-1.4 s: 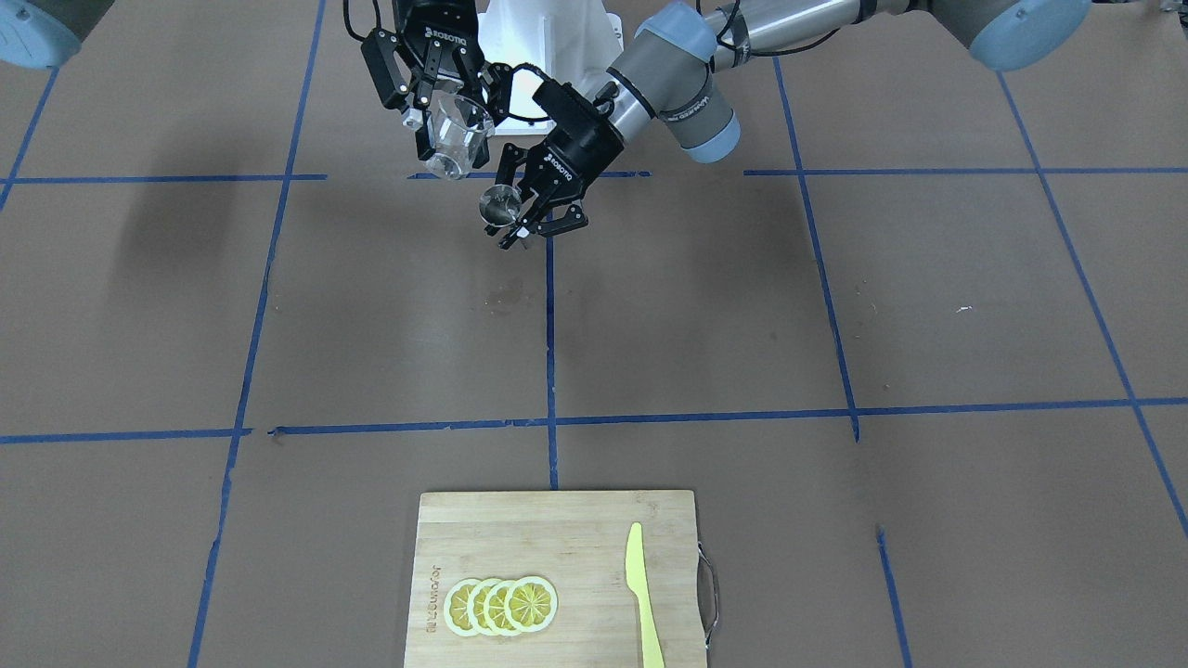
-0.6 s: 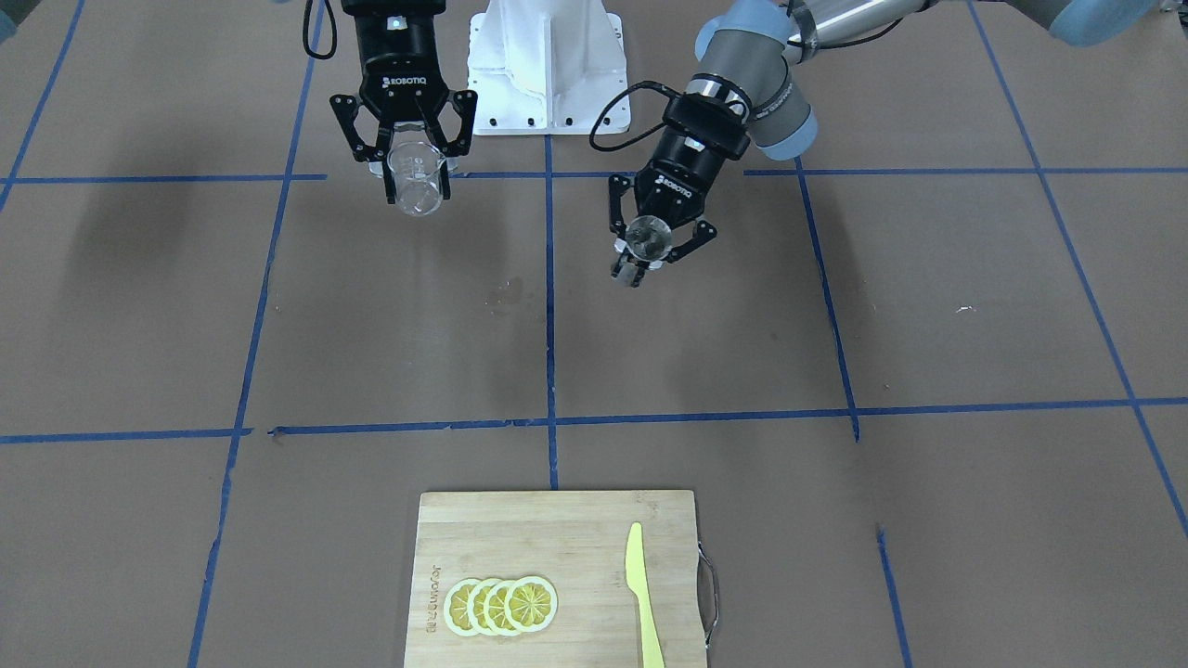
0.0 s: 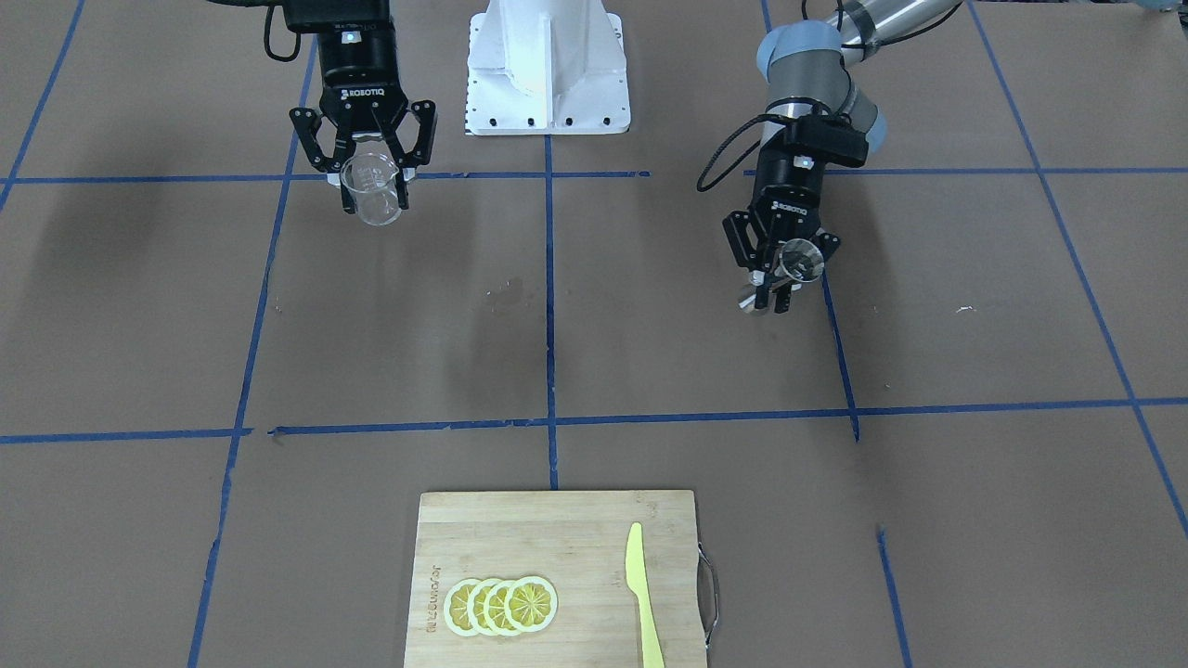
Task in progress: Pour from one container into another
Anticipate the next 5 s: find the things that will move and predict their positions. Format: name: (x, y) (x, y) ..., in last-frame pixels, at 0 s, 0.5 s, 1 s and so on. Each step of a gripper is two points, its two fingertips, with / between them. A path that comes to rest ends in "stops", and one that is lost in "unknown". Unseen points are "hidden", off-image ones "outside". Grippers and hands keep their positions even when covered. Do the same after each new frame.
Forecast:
clear glass cup: (373, 189) (345, 203) (316, 217) (289, 230) (266, 237) (243, 245) (229, 247) (220, 248) stops
steel jigger: (787, 271) (846, 286) (904, 301) (956, 314) (983, 314) (1011, 314) (993, 306) (955, 294) (929, 283) (909, 273) (895, 276)
robot's left gripper: (777, 312)/(760, 308) (854, 318)/(837, 316) (898, 340)/(881, 340) (960, 352)/(943, 355) (1000, 352)/(986, 357) (1025, 342)/(1015, 350) (1005, 334)/(996, 343) (965, 323)/(956, 331) (927, 303)/(919, 312) (915, 293)/(906, 302) (905, 295)/(896, 305)
robot's right gripper: (401, 210)/(352, 214) (363, 228)/(316, 229) (328, 245)/(281, 244) (312, 254)/(266, 253) (274, 270)/(230, 265) (257, 274)/(214, 267) (253, 274)/(210, 267) (242, 274)/(200, 266) (230, 275)/(190, 265) stops

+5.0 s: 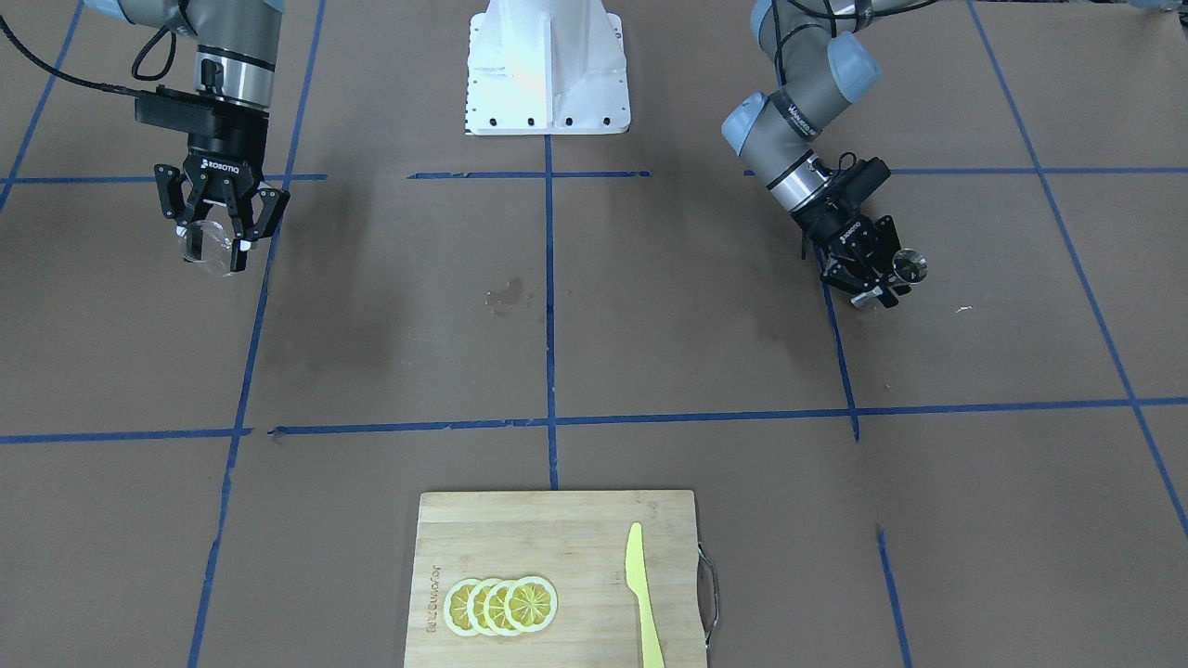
robot's left gripper: (906, 295)/(896, 305) (914, 288)/(893, 310) (910, 273)/(872, 311) (894, 249)/(857, 289) (872, 217)/(834, 257) (862, 203)/(820, 241) (852, 179)/(804, 215) (844, 163)/(789, 198) (855, 167)/(794, 202) (869, 169)/(806, 204) (876, 168)/(811, 204)
robot's right gripper: (231, 274)/(191, 264) (233, 273)/(192, 264) (233, 273)/(192, 264) (232, 273)/(191, 263) (235, 267)/(196, 258) (240, 269)/(203, 260) (231, 284)/(195, 274) (238, 291)/(202, 282) (250, 289)/(215, 280) (255, 288)/(220, 280) (266, 285)/(213, 272)

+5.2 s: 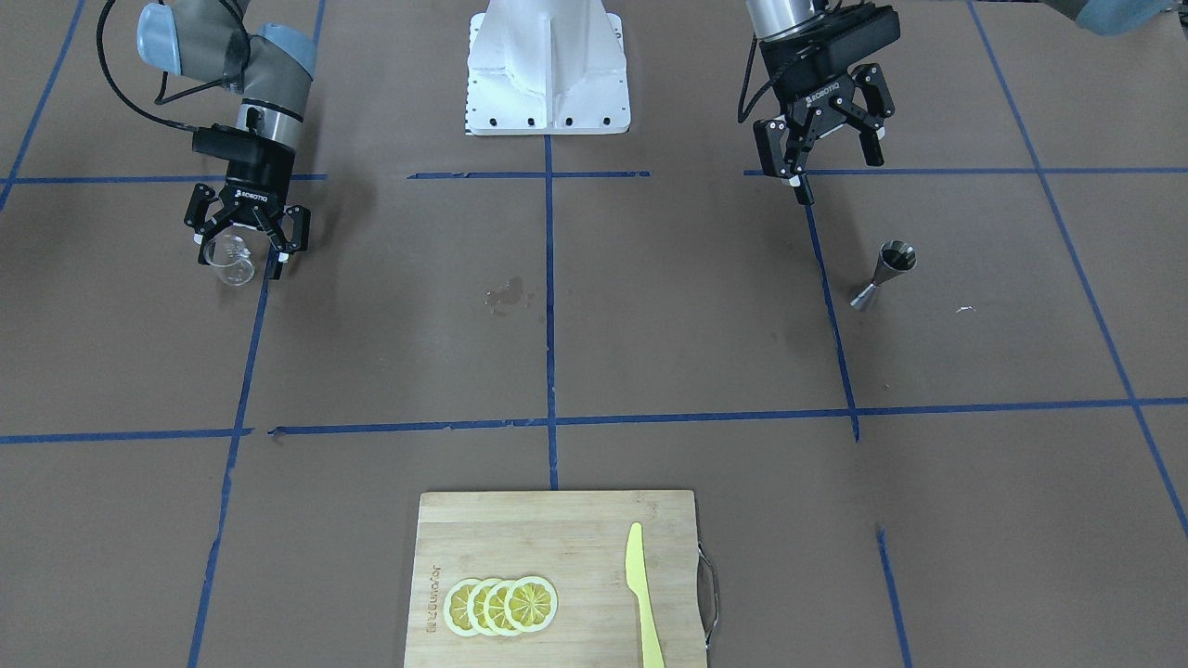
robot's left gripper: (876, 168)/(812, 204) (874, 168)/(810, 204) (871, 168)/(807, 203) (865, 168)/(801, 202) (864, 168)/(800, 202) (864, 166)/(798, 200) (858, 170)/(786, 200) (867, 185)/(788, 208) (915, 232)/(826, 240) (1074, 318)/(969, 309) outside/(1186, 352)
robot's right gripper: (272, 283)/(209, 268) (273, 282)/(209, 267) (269, 282)/(204, 266) (261, 282)/(196, 266) (257, 273)/(192, 256) (246, 248)/(179, 230) (234, 227)/(161, 207) (214, 214)/(134, 197) (147, 210)/(57, 207) (48, 235)/outside outside

